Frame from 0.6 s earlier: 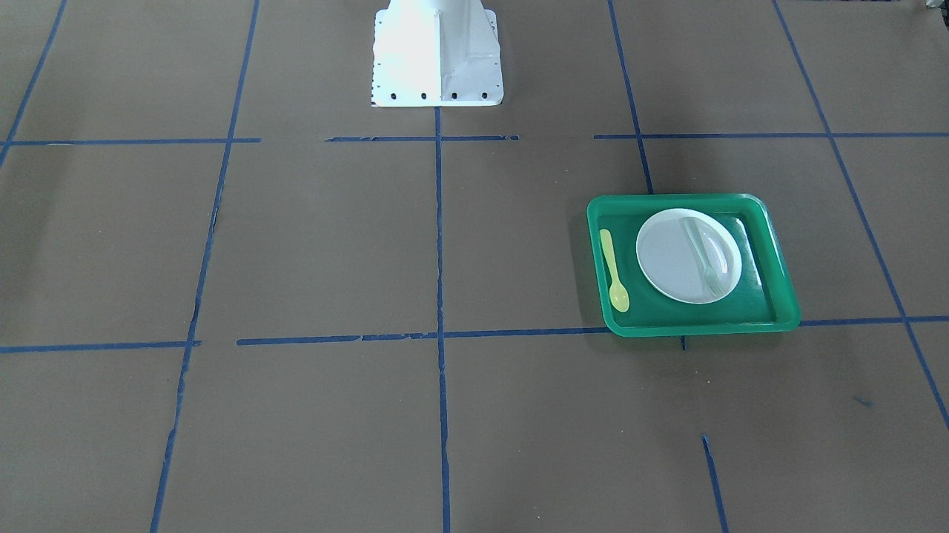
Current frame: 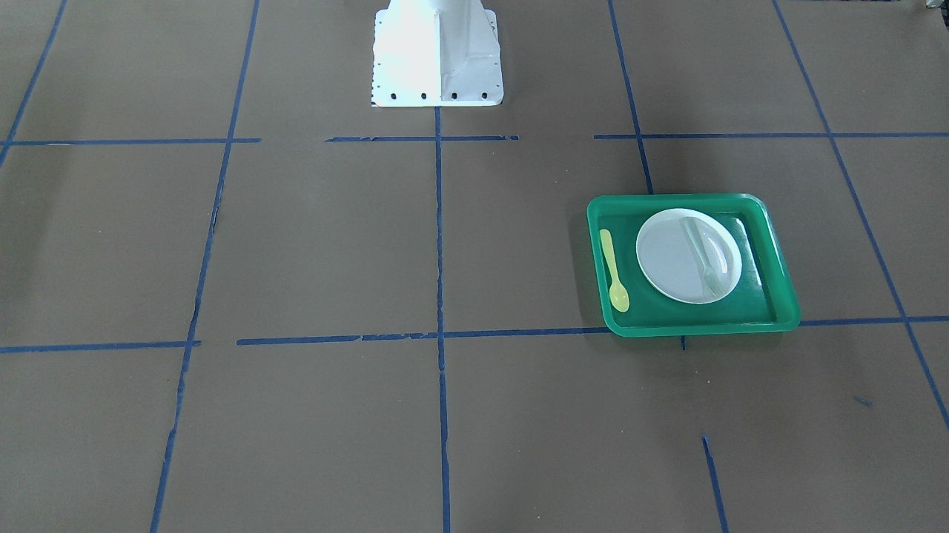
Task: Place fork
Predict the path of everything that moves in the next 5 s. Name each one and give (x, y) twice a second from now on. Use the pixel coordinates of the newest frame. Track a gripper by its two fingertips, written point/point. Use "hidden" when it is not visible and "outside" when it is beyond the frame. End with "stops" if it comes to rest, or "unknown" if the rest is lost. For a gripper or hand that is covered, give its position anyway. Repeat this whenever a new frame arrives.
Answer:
pale translucent plastic fork: (703, 256) (703, 256) (703, 256) (703, 256) (703, 256) (703, 256) (703, 256) (706, 256) (731, 256) (757, 256) (772, 256)
robot's left gripper: outside outside/(936, 191) (869, 235)/(817, 228) (779, 245)/(732, 246) (734, 251)/(690, 254) (715, 251)/(684, 253) (711, 251)/(681, 252) (702, 250)/(683, 251) (693, 247)/(684, 248) (743, 251)/(734, 251) (771, 247)/(762, 247)

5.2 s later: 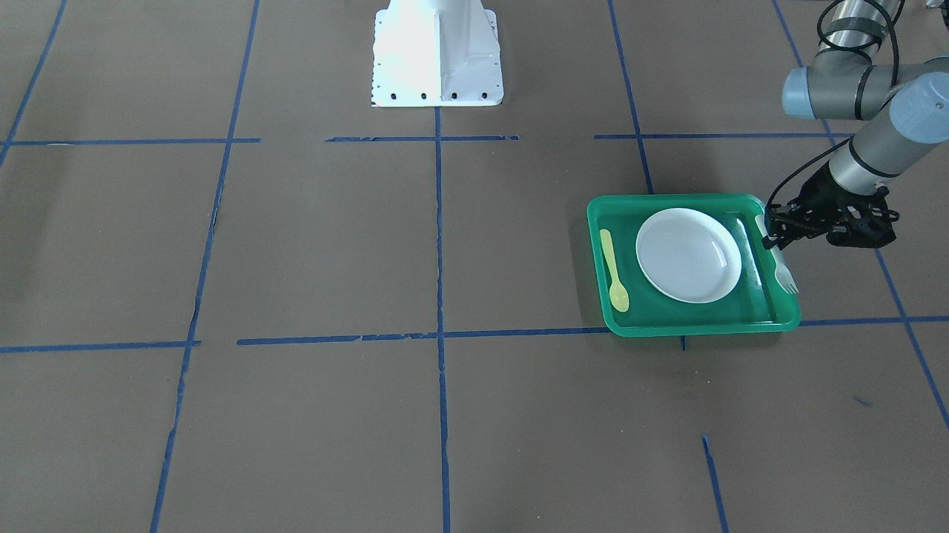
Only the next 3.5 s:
pale translucent plastic fork: (777, 256) (757, 263) stops
robot's left gripper: (770, 249)/(762, 249) (776, 250)/(753, 249) (795, 244)/(752, 240) (893, 239)/(842, 231) outside outside stops

